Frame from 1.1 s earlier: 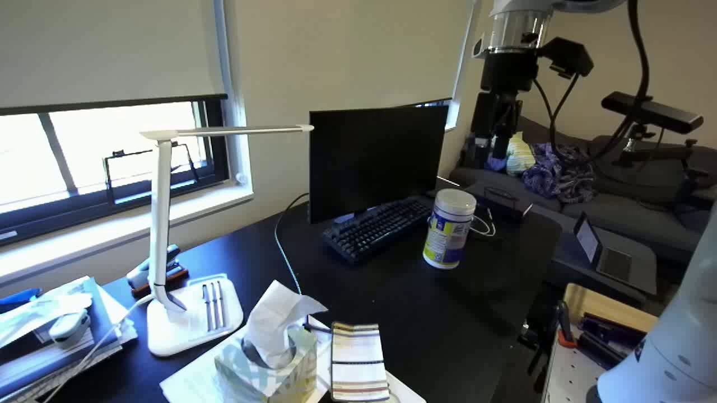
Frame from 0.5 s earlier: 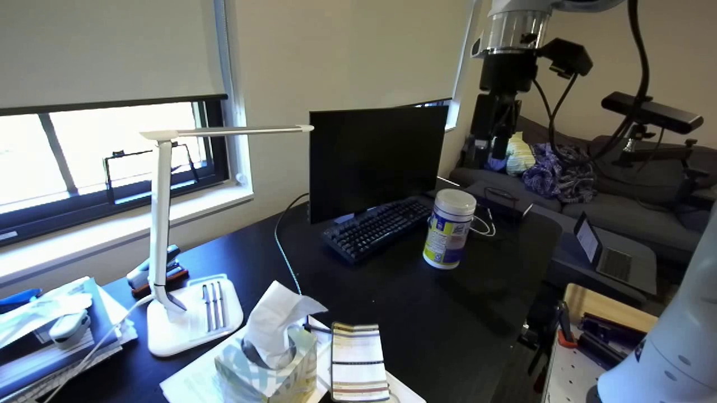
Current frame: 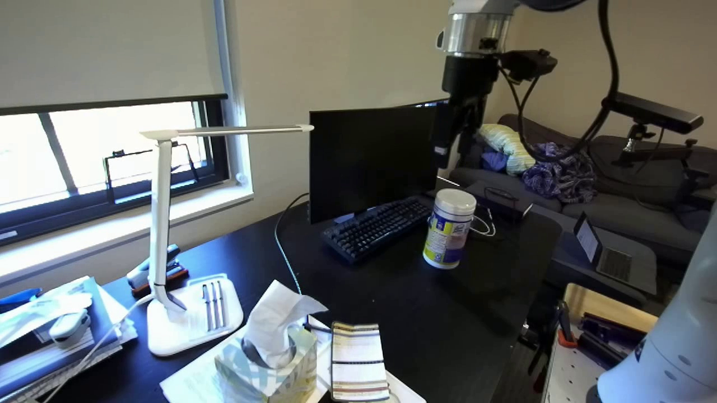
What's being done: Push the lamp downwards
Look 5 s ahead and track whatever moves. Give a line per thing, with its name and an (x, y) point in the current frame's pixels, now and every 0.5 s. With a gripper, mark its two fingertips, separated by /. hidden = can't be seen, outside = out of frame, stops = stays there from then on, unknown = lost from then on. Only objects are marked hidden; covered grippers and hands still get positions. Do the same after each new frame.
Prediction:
white desk lamp's light bar: (227, 131) (227, 131) (227, 131) (227, 131) (227, 132) (228, 137) (229, 147) (228, 159) (225, 170) (216, 176) (208, 188)
gripper: (465, 154)/(444, 167) (391, 127)/(364, 140) (336, 105)/(307, 116) (314, 102)/(285, 113) (306, 112)/(277, 124) (302, 119)/(273, 132) (291, 134)/(262, 149) (290, 150)/(262, 167) (285, 164)/(257, 182) (274, 170)/(245, 189) (265, 186)/(235, 206)

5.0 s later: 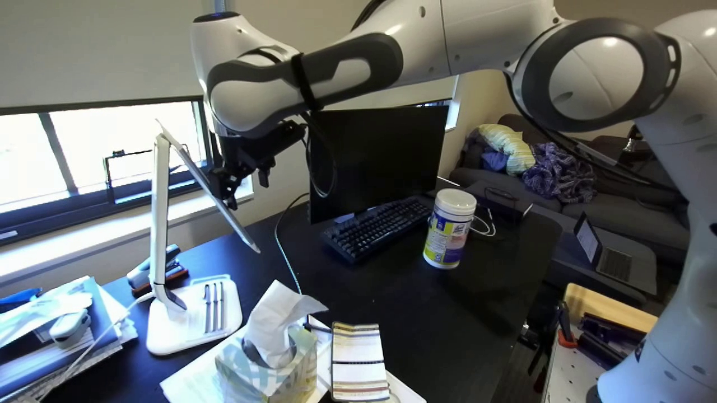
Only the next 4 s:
gripper: (265, 186)/(235, 206) (262, 195)/(233, 216) (229, 200)/(198, 223) (219, 200)/(186, 224) (231, 192)/(208, 215) (273, 169)/(246, 187) (298, 160)/(269, 178) (335, 141)/(310, 164) (378, 152)/(351, 169)

